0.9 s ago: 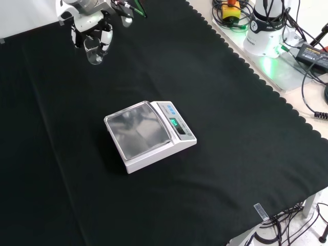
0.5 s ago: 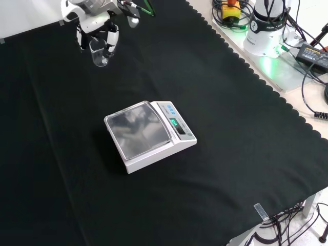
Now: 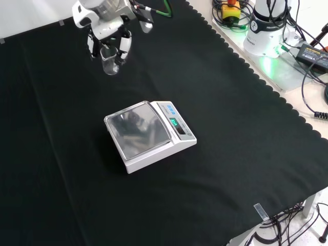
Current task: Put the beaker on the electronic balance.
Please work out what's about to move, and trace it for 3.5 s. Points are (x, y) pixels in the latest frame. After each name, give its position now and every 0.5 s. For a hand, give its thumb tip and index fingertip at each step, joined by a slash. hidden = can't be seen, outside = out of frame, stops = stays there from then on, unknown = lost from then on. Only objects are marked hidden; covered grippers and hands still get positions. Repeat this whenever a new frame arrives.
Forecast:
clear glass beaker: (110, 60) (122, 76) (134, 92) (139, 101) (139, 108) (139, 116) (138, 121) (138, 121)
five-fingered robot hand: (118, 61)/(96, 56) (132, 77)/(109, 74) (146, 92)/(122, 92) (151, 101)/(127, 103) (151, 108)/(126, 110) (150, 115)/(125, 118) (151, 118)/(123, 121) (154, 106)/(114, 104)

